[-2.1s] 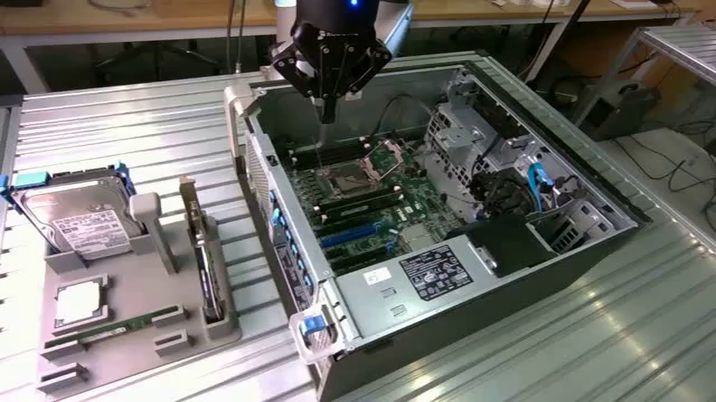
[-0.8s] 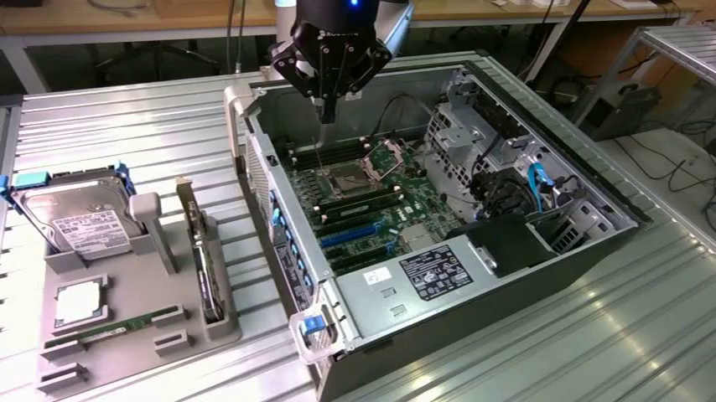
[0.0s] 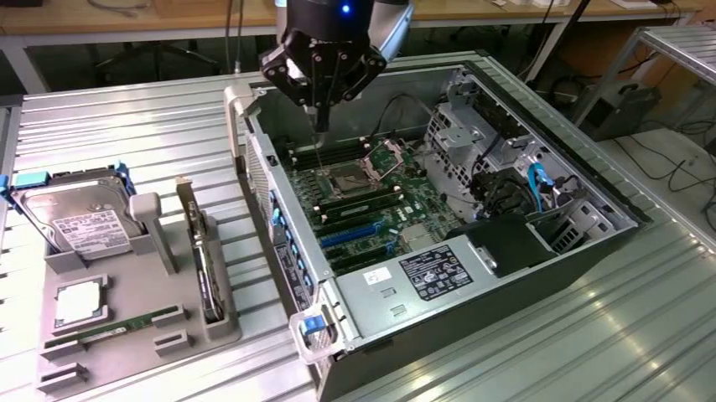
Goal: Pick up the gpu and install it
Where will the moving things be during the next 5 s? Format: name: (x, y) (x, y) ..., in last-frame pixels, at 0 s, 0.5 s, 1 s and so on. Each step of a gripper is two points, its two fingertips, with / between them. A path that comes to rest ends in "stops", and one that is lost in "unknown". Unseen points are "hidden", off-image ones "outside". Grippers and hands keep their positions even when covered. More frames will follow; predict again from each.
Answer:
black two-finger gripper: (318, 132)/(326, 132) (301, 138)/(309, 138) (283, 145)/(291, 145) (265, 154)/(273, 153) (243, 164)/(252, 163) (220, 175)/(229, 174) (198, 190)/(207, 188) (179, 205)/(188, 203) stops

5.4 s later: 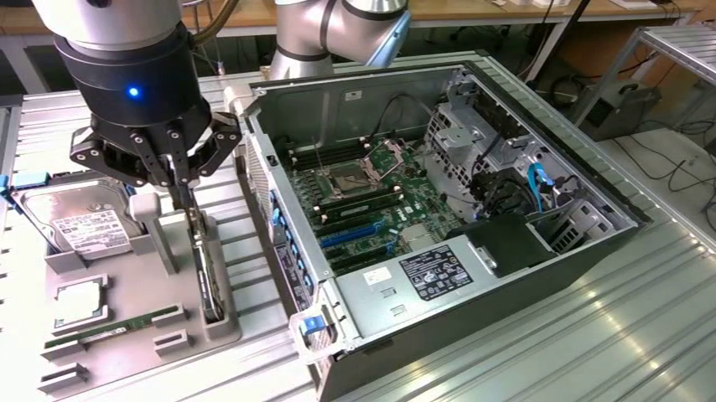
black two-finger gripper: (177, 209)/(189, 207) (160, 212)/(207, 203) (164, 221)/(210, 212) (168, 231)/(213, 222) (172, 238)/(215, 229) (174, 242)/(217, 233) (176, 246)/(218, 237) (178, 250)/(219, 241) (178, 255)/(219, 246) (178, 259)/(218, 250) (178, 264)/(218, 255)

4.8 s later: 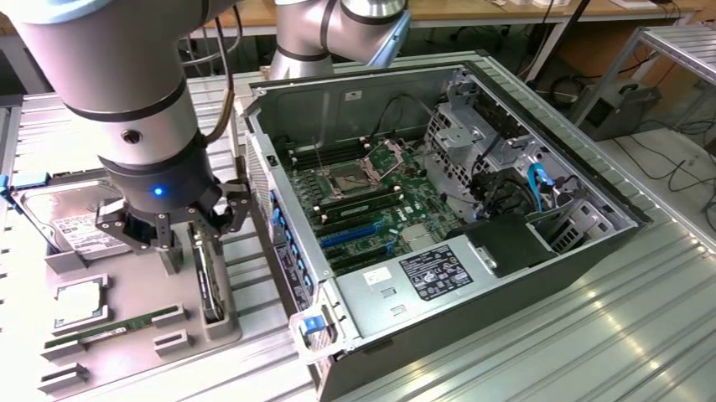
black two-finger gripper: (178, 261)/(218, 252) (179, 269)/(218, 261) (180, 274)/(219, 266) (181, 276)/(219, 268) (181, 276)/(219, 268) (181, 277)/(219, 269) (181, 277)/(219, 269) (181, 276)/(219, 269) (181, 275)/(219, 267) (186, 274)/(214, 268) (190, 274)/(211, 269)

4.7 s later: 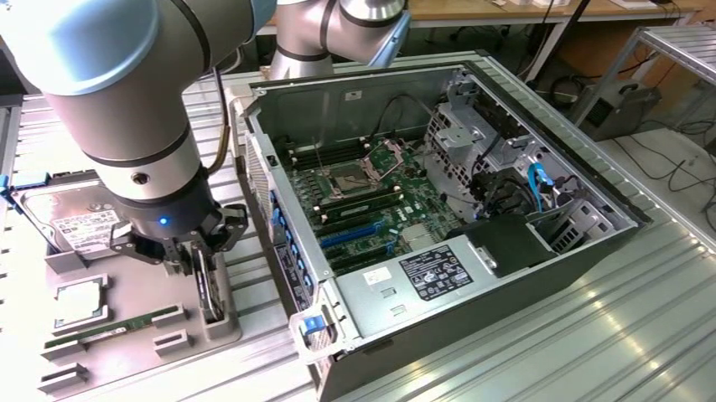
graphics card: (201, 255) (201, 255) (201, 254) (202, 254) (203, 253) (204, 250) (204, 246) (204, 241) (206, 235) (211, 222) (217, 209)
black two-finger gripper: (189, 274)/(211, 269) (190, 274)/(211, 269) (192, 273)/(211, 269) (193, 271)/(212, 267) (194, 269)/(213, 264) (195, 265)/(214, 261) (195, 261)/(215, 256) (196, 256)/(215, 252) (197, 249)/(217, 245) (202, 233)/(223, 229) (206, 218)/(229, 213)

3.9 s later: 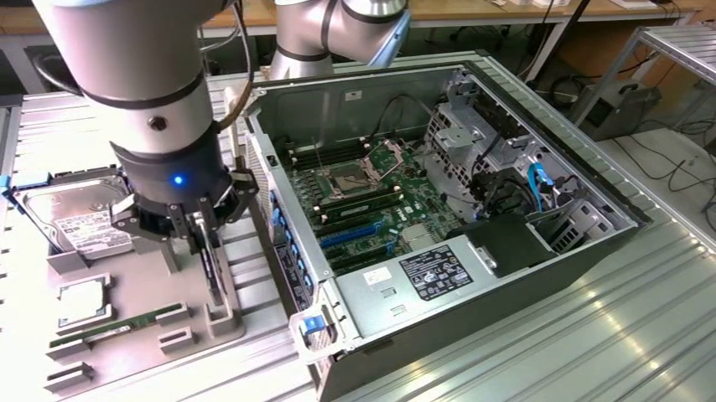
graphics card: (205, 238) (210, 225) (216, 212) (221, 199) (227, 186) (247, 175) (277, 164) (307, 154) (337, 144) (362, 137) (379, 134)
black two-finger gripper: (196, 252)/(216, 248) (201, 237)/(222, 232) (205, 221)/(228, 216) (210, 205)/(233, 201) (215, 189)/(239, 185) (236, 175)/(260, 171) (269, 162)/(291, 157) (301, 150)/(322, 144) (334, 137)/(353, 131) (359, 134)/(377, 128) (377, 134)/(394, 127)

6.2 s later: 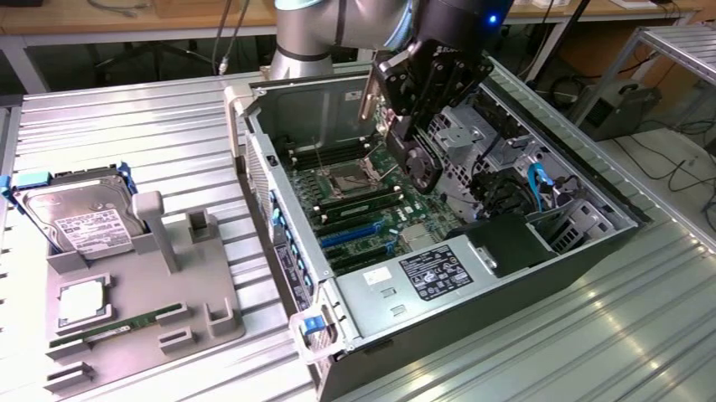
graphics card: (404, 136) (404, 136) (404, 136) (402, 137) (401, 137) (399, 138) (397, 139) (395, 140) (393, 142) stops
black two-finger gripper: (405, 140)/(420, 133) (405, 140)/(420, 133) (405, 140)/(420, 133) (405, 140)/(419, 133) (406, 141)/(418, 134) (406, 143)/(418, 134) (406, 144)/(417, 135) (406, 146)/(416, 137) (405, 149)/(414, 140) (405, 151)/(413, 142) (404, 155)/(411, 145)

